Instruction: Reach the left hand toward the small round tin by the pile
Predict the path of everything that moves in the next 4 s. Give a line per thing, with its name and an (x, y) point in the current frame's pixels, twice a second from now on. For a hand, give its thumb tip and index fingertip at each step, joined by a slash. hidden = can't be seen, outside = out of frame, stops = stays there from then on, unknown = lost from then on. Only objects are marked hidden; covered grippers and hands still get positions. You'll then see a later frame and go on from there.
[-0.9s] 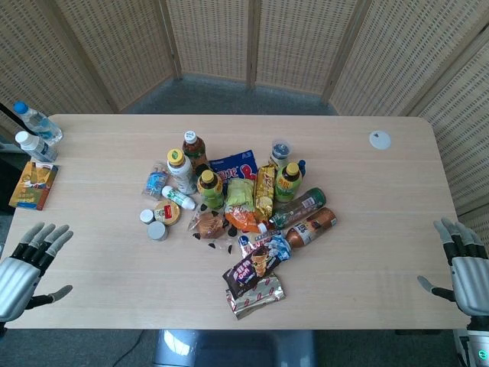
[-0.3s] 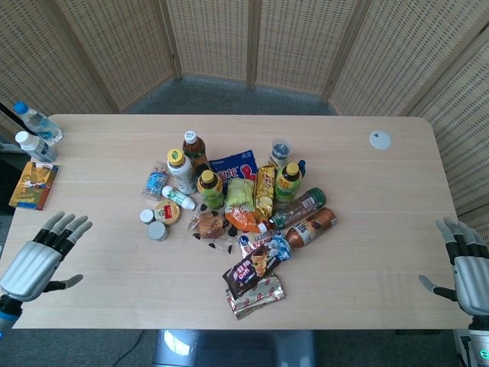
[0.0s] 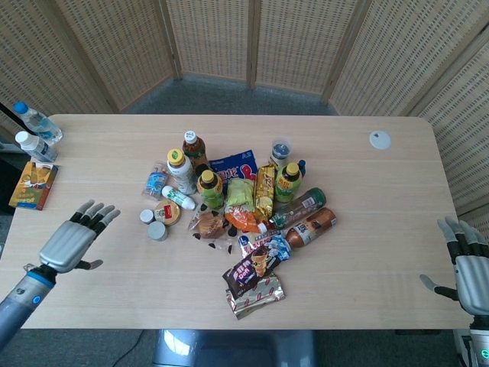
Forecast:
small gray-lidded jar: (157, 231) (157, 231) (157, 231) (157, 231) (157, 233) (156, 241) (156, 236) (156, 224) (156, 218)
left robot hand: (102, 261)/(120, 212) (131, 256)/(152, 211) (148, 256)/(169, 215) (151, 253)/(167, 221) (154, 250)/(166, 225) (155, 251)/(164, 231) (155, 246)/(165, 227) (151, 237)/(163, 214) (148, 232)/(162, 207)
right robot hand: (420, 275)/(439, 220) (425, 273)/(444, 218) stops

